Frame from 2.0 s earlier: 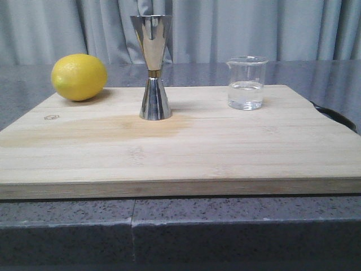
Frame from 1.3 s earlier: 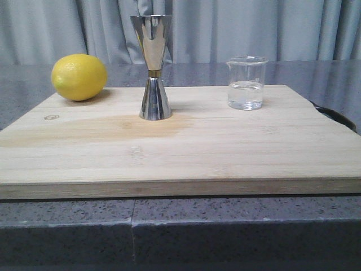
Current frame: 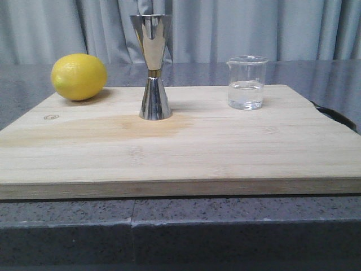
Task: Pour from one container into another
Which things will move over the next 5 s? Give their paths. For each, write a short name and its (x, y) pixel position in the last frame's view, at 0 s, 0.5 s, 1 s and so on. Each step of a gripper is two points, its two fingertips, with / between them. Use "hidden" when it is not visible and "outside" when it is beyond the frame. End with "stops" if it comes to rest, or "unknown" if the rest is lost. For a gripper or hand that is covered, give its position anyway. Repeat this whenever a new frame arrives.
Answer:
steel double-cone jigger: (153, 67) (153, 67) (153, 67) (153, 67) (153, 67) (153, 67) (153, 67) (153, 67) (153, 67) (154, 68) (151, 41)
yellow lemon: (79, 77) (79, 77) (79, 77) (79, 77) (79, 77) (79, 77) (79, 77) (78, 77) (72, 75) (79, 74) (83, 75)
robot's left gripper: outside outside outside outside outside outside (71, 61)/(88, 68) (128, 74)/(137, 75) (178, 69)/(189, 72) (183, 71)/(187, 72) (182, 53)/(185, 53)

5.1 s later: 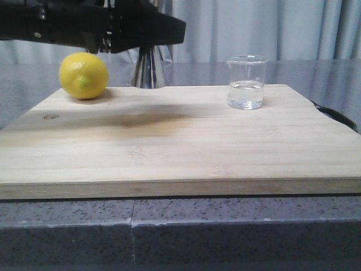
steel double-cone jigger: (150, 34) (146, 10) stops
small glass beaker: (246, 83) (246, 83) (246, 83) (246, 83) (246, 83) (246, 83) (246, 83) (249, 61) (256, 25) hidden hidden
robot's left gripper: (181, 33)/(184, 33) outside stops
robot's right gripper: outside outside (293, 10)/(341, 0) (239, 30)/(285, 22) (233, 75)/(278, 68) (222, 90)/(263, 81) (230, 91)/(256, 85) (237, 87)/(261, 81) outside outside outside

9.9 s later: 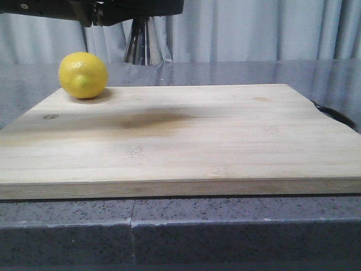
steel double-cone jigger: (145, 11) (145, 11) (145, 11) (145, 11) (145, 11) (145, 11) (145, 11) (145, 11) (147, 20) (151, 48) (151, 63)
robot's left gripper: outside outside outside outside outside outside outside outside outside (182, 50)/(185, 51) (183, 71)/(186, 74)
robot's right gripper: outside (298, 18)/(320, 12) (266, 68)/(283, 62) (255, 92)/(271, 83) (258, 93)/(286, 82) (304, 73)/(347, 63) outside outside stops

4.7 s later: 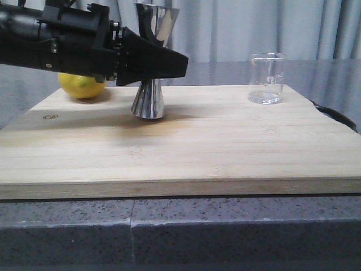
steel double-cone jigger: (153, 61) (150, 64) (148, 68) stops
robot's left gripper: (183, 64)/(186, 66) (183, 71)/(186, 73) (181, 68)/(189, 73) (133, 43)/(144, 51) outside/(42, 5) outside outside outside outside outside outside

